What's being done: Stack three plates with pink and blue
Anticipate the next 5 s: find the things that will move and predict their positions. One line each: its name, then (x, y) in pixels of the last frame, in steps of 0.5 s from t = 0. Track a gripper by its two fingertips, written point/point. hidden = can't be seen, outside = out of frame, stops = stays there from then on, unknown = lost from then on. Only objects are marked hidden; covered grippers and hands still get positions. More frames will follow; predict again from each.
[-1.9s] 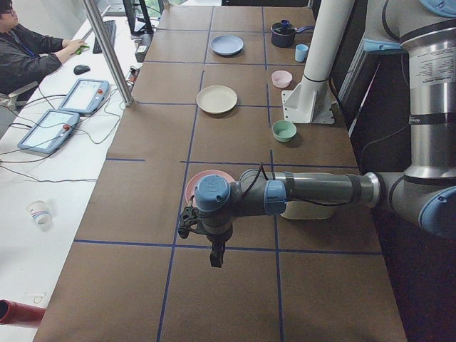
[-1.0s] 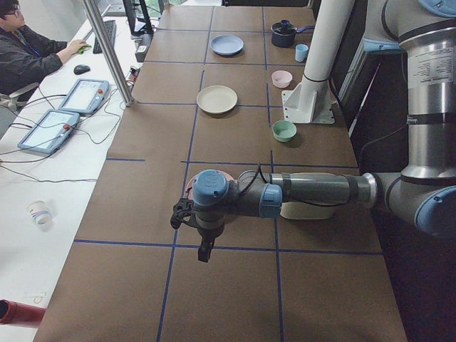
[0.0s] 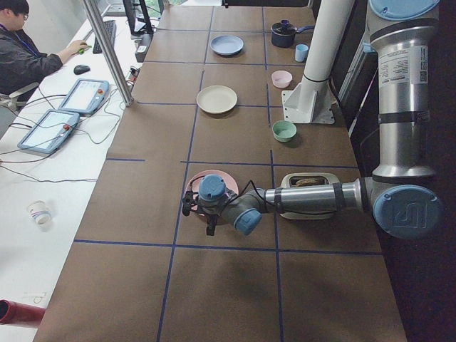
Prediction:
pink plate: (212, 193) (212, 193) (211, 192) (206, 163) (201, 134) (205, 121) (211, 109) (216, 99) stops
robot's left gripper: (211, 230)/(215, 209) (216, 227)/(216, 208) (216, 220)/(216, 213) (214, 204)/(213, 202) (204, 152)/(204, 151) (211, 120)/(211, 119) (220, 110)/(220, 110) (218, 114)/(218, 111) (211, 132)/(212, 117) (188, 170)/(194, 153) (189, 223)/(198, 202)

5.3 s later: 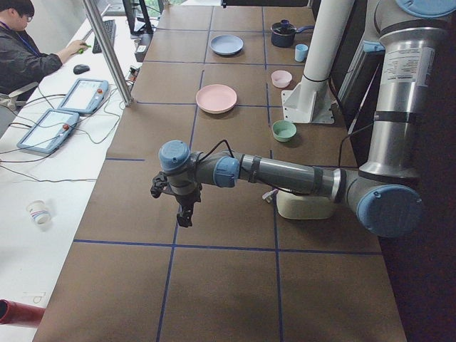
blue plate: (227, 45) (227, 45) (227, 45) (227, 45) (223, 46) (220, 51) (218, 69) (216, 86) (216, 95) stops
robot's left gripper: (205, 246)/(211, 221) (214, 252)/(220, 226) stops
robot's right gripper: (223, 12)/(222, 6) (224, 27)/(224, 21) (226, 40)/(227, 35) (228, 42)/(228, 39) (227, 41)/(227, 41) (218, 42)/(219, 42) (215, 60)/(216, 60) (221, 79)/(221, 79) (220, 84)/(221, 84) (214, 76)/(218, 72) (203, 45)/(204, 39)

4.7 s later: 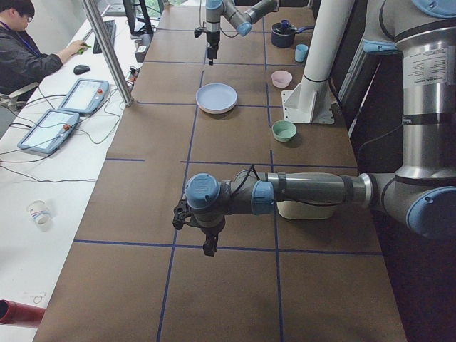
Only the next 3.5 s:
robot's right gripper: (209, 65)/(212, 59) (203, 30)/(202, 23) (218, 11)/(216, 6) (226, 11)/(225, 6) stops

